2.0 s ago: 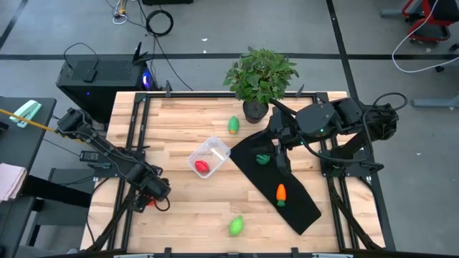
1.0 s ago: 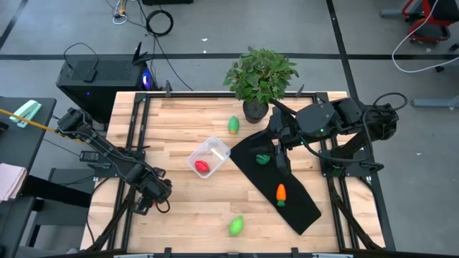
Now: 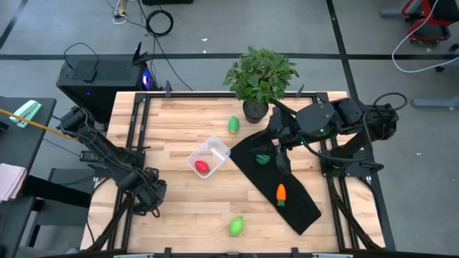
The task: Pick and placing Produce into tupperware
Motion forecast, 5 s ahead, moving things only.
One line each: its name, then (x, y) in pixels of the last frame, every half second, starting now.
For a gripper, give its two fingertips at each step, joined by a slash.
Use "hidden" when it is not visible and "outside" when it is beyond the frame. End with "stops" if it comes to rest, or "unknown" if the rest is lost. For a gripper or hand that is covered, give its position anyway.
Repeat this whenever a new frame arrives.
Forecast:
red toy tomato: hidden hidden hidden hidden hidden hidden hidden (197, 161) (208, 157) (211, 158) (214, 156)
robot's left gripper: (154, 187)/(148, 206) (154, 187)/(149, 205) (156, 189)/(151, 207) (155, 191)/(151, 205) (154, 191)/(150, 204) (161, 190)/(157, 204) (182, 173)/(181, 187) (201, 153)/(203, 167) (209, 153)/(211, 165) stops

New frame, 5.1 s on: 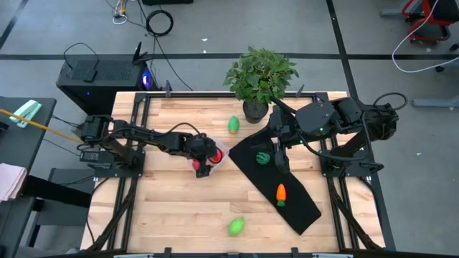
robot's left gripper: (212, 151)/(213, 167) (226, 141)/(228, 159) (224, 128)/(231, 144) (220, 120)/(233, 128) (225, 119)/(237, 127) (224, 119)/(237, 126) (226, 122)/(239, 127) stops
robot's right gripper: (250, 148)/(251, 138) (250, 148)/(251, 138) (256, 155)/(256, 145) (260, 162)/(259, 152) stops

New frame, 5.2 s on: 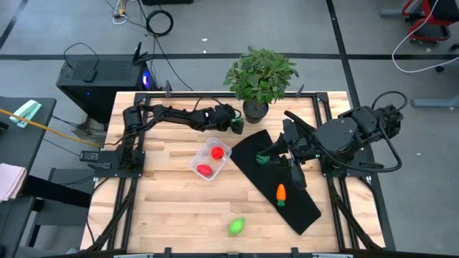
green toy corn with yellow tip: (235, 123) (235, 123) (235, 123) (235, 123) (235, 123) (235, 123) (236, 123) (234, 123) (229, 124) (224, 125) (220, 143)
robot's left gripper: (229, 123)/(241, 126) (229, 123)/(242, 127) (230, 123)/(241, 128) (229, 125)/(240, 130) (230, 125)/(239, 130) (231, 126)/(239, 130) (233, 126)/(240, 130) (227, 127)/(233, 132) (224, 121)/(230, 127) (217, 126)/(222, 133) (213, 142)/(217, 151)

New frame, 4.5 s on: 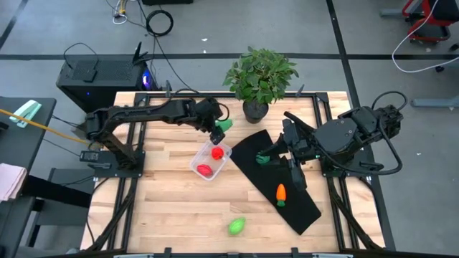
green toy corn with yellow tip: (224, 125) (220, 143) (213, 151) (214, 156) (214, 158) (214, 160) stops
robot's left gripper: (217, 126)/(222, 133) (213, 142)/(217, 151) (205, 150)/(209, 159) (204, 155)/(208, 164) (204, 156)/(207, 166) (207, 155)/(211, 167) (223, 148)/(227, 161) (237, 147)/(239, 157) (215, 139)/(217, 147) (203, 137)/(205, 146) (196, 134)/(197, 142)
robot's right gripper: (262, 165)/(261, 154) (261, 165)/(261, 154) (261, 165)/(261, 154) (261, 165)/(260, 154) (261, 165)/(260, 154) (261, 165)/(260, 154) (261, 165)/(260, 154) (262, 165)/(261, 154) (264, 158)/(265, 149) (249, 197)/(252, 190) (232, 222)/(233, 216)

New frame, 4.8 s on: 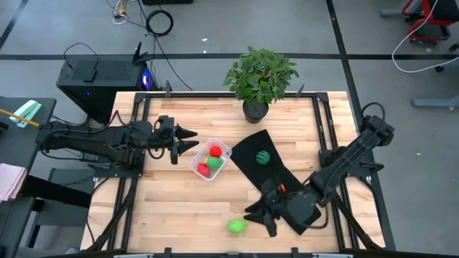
robot's right gripper: (243, 216)/(245, 209) (228, 222)/(229, 214) (238, 229)/(236, 217) (234, 235)/(231, 219) (234, 237)/(231, 221) (238, 236)/(236, 220) (241, 238)/(239, 223) (245, 238)/(242, 223) (246, 235)/(243, 222) (242, 227)/(239, 215) (230, 202)/(228, 190)

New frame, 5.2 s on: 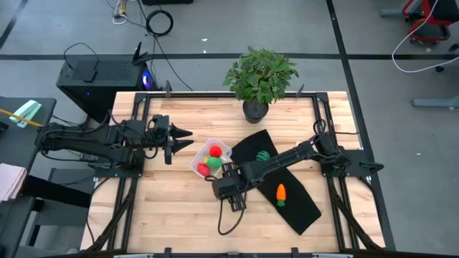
robot's right gripper: (228, 195)/(226, 183) (219, 167)/(220, 154) (208, 154)/(211, 143) (207, 157)/(211, 146) (207, 158)/(211, 146) (226, 160)/(229, 148) (261, 169)/(269, 161) (276, 186)/(287, 183) (275, 192)/(286, 191) stops

